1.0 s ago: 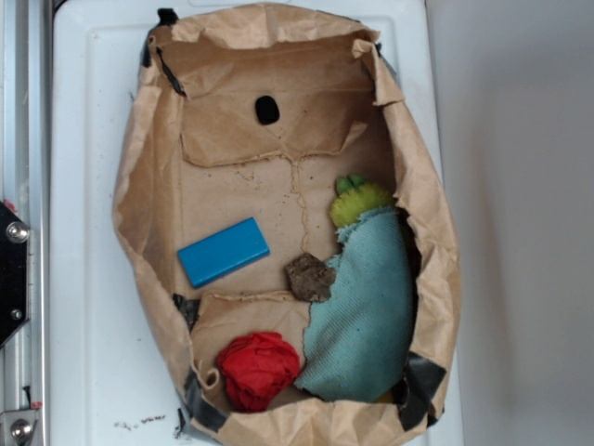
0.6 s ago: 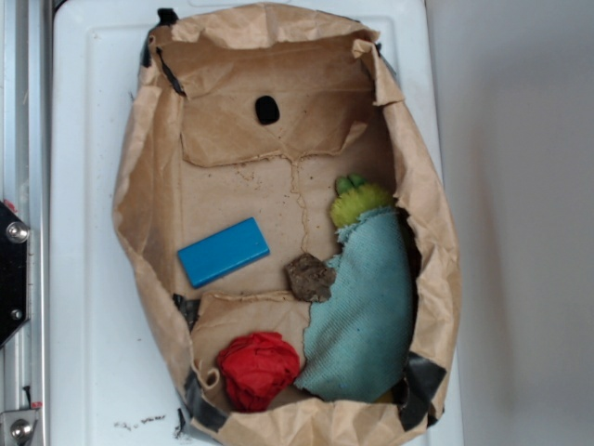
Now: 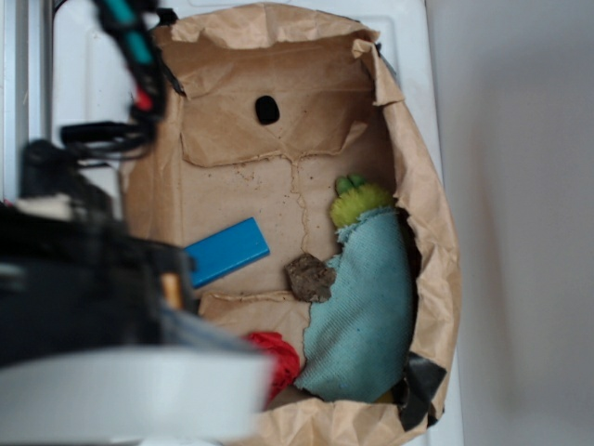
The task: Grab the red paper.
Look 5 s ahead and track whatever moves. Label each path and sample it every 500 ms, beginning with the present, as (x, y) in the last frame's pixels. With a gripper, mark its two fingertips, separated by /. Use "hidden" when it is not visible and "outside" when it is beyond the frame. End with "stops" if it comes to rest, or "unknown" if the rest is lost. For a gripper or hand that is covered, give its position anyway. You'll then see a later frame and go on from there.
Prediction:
black gripper: (97, 358)/(97, 232) (221, 358)/(221, 236) (269, 358)/(271, 234) (217, 336)/(216, 220) (228, 293)/(225, 177) (316, 273)/(314, 161) (302, 303)/(306, 190) (289, 322)/(302, 208) (275, 339)/(299, 228) (268, 343)/(284, 245) (282, 334)/(291, 235)

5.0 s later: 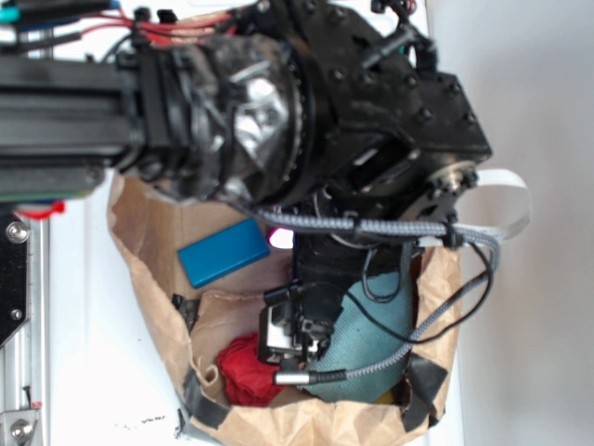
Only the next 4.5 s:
crumpled red paper: (258, 370) (258, 370) (261, 376) (263, 378) (266, 380) (261, 364) (250, 335) (293, 251) (268, 213) (238, 230)
black gripper: (282, 334)/(291, 235) (233, 369)/(250, 275) (236, 398)/(249, 305) (251, 406)/(263, 328) (257, 412)/(270, 349) (257, 396)/(270, 340) (252, 364)/(265, 309) (296, 280)/(307, 223) (270, 243)/(281, 183) (236, 262)/(249, 199)

